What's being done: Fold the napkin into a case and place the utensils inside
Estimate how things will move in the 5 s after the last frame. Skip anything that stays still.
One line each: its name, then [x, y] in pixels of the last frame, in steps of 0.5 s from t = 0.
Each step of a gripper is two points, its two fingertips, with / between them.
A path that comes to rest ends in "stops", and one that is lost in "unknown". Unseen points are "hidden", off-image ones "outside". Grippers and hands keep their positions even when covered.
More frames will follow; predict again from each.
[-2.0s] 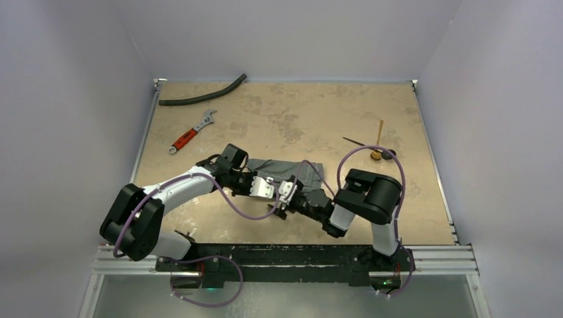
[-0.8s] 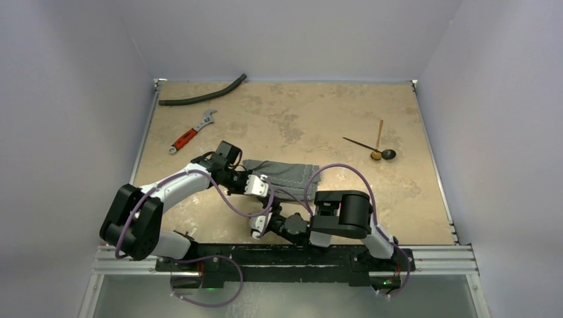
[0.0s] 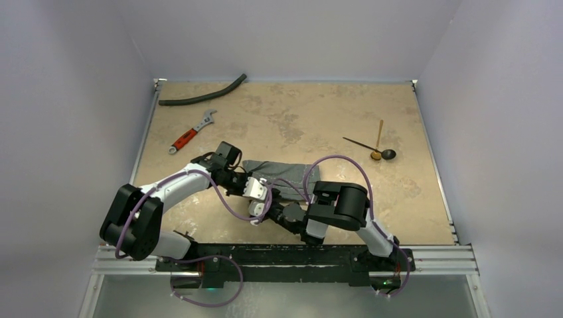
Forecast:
robot's left gripper: [251, 191]/[251, 192] [251, 190]/[250, 194] [246, 172]/[245, 177] [257, 163]/[258, 168] [256, 171]/[257, 176] stops
robot's right gripper: [250, 199]/[257, 185] [255, 196]/[256, 194] [257, 195]/[257, 195] [258, 195]/[258, 195] [258, 196]/[258, 196] [259, 197]/[259, 196] [260, 199]/[260, 199] [261, 197]/[261, 197] [260, 188]/[260, 188] [259, 182]/[260, 181] [263, 187]/[263, 187]

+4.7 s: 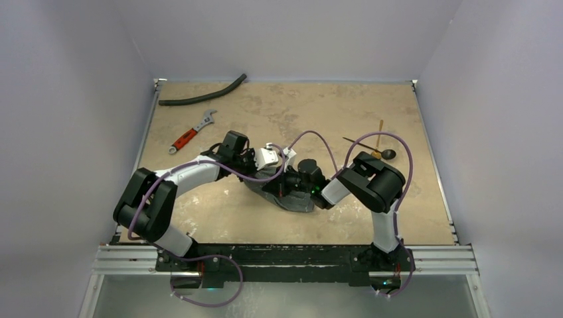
robot's left gripper: [255, 171]/[255, 172] [255, 173]/[255, 174] [254, 174]/[255, 174] [254, 173]/[255, 175] [256, 170]/[257, 173] [256, 169]/[256, 170] [259, 160]/[260, 161] [259, 169]/[259, 171] [258, 172]/[260, 175] stops

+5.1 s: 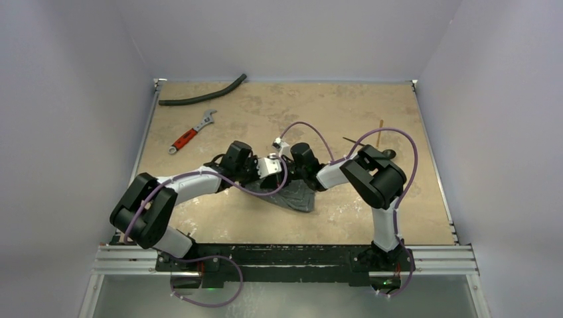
robot's left gripper: [255, 173]/[256, 176] [253, 167]/[255, 170] [250, 175]/[252, 180] [243, 170]/[253, 183] [248, 174]/[251, 177] [250, 175]/[251, 176] [251, 170]/[252, 171] stops

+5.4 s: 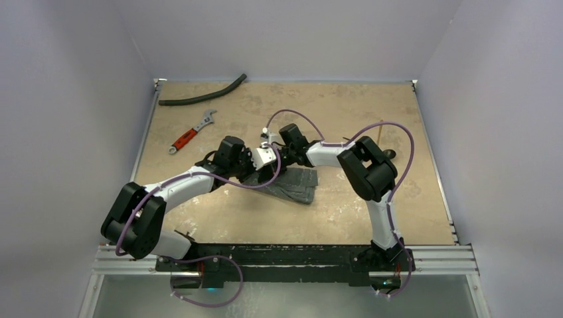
grey cloth napkin: [284, 183] [282, 180] [282, 181] [281, 181] [280, 180] [279, 180] [279, 180] [277, 180] [275, 181] [270, 182] [266, 182]
robot's left gripper: [253, 168]/[254, 169] [253, 168]/[254, 169] [251, 173]/[251, 174] [250, 175]/[250, 176] [247, 173]/[247, 174] stops
robot's right gripper: [259, 181]/[259, 181] [254, 175]/[254, 175] [253, 177]/[253, 177] [253, 179]/[257, 178] [281, 166]/[293, 156] [287, 183]/[292, 156] [291, 206]/[291, 180] [290, 202]/[290, 188] [290, 195]/[290, 193] stops

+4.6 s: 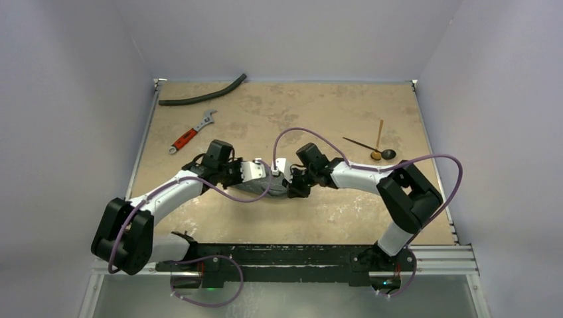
grey cloth napkin: [268, 182] [265, 182] [265, 182] [265, 182] [266, 182] [266, 181] [266, 180] [265, 183] [260, 189] stops
robot's left gripper: [240, 175]/[240, 178] [247, 171]/[248, 175] [259, 187]/[259, 190] [263, 168]/[263, 169] [269, 164]/[269, 166] [268, 174]/[268, 175] [268, 178]/[268, 179] [269, 185]/[268, 186] [270, 187]/[269, 187] [270, 174]/[270, 175] [267, 181]/[267, 181]

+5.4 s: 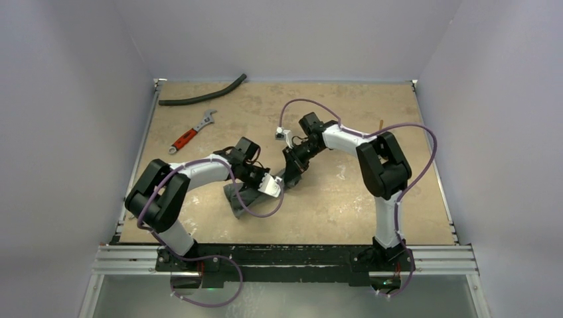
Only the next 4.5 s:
robot's left gripper: [268, 184]/[267, 185] [269, 183]/[268, 184] [278, 176]/[277, 176] [271, 207]/[270, 208] [279, 194]/[279, 195] [269, 185]/[269, 185] [269, 185]/[268, 186] [268, 184]/[267, 185] stops
robot's right gripper: [285, 180]/[285, 180] [285, 183]/[285, 182] [285, 183]/[286, 182] [285, 183]/[286, 182] [285, 183]/[286, 183] [286, 183]/[286, 183] [283, 183]/[291, 175] [293, 167]/[305, 159] [290, 158]/[306, 153] [304, 150]/[320, 152]

